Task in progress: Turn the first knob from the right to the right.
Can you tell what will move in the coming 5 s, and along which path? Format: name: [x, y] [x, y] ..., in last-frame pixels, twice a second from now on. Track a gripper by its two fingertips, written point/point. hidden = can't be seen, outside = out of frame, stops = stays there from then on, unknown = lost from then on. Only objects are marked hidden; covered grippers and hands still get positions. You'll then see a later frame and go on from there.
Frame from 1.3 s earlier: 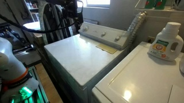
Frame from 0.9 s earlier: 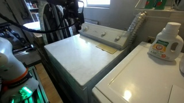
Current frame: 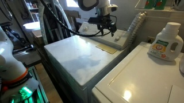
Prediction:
gripper: [112, 36]/[103, 35] [114, 35]/[105, 34] [118, 36]/[110, 34] [121, 38]/[113, 36] [121, 38]/[114, 36] [120, 38]/[116, 38] [119, 39]/[117, 37] [119, 39]/[117, 37] stops

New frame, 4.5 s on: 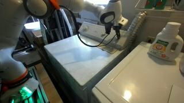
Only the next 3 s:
gripper: [118, 39]/[118, 37] [118, 39]/[118, 37] [118, 39]/[119, 37] [117, 40]/[120, 36] [119, 36]/[121, 30] [117, 32]/[116, 26] [112, 31]/[110, 26]

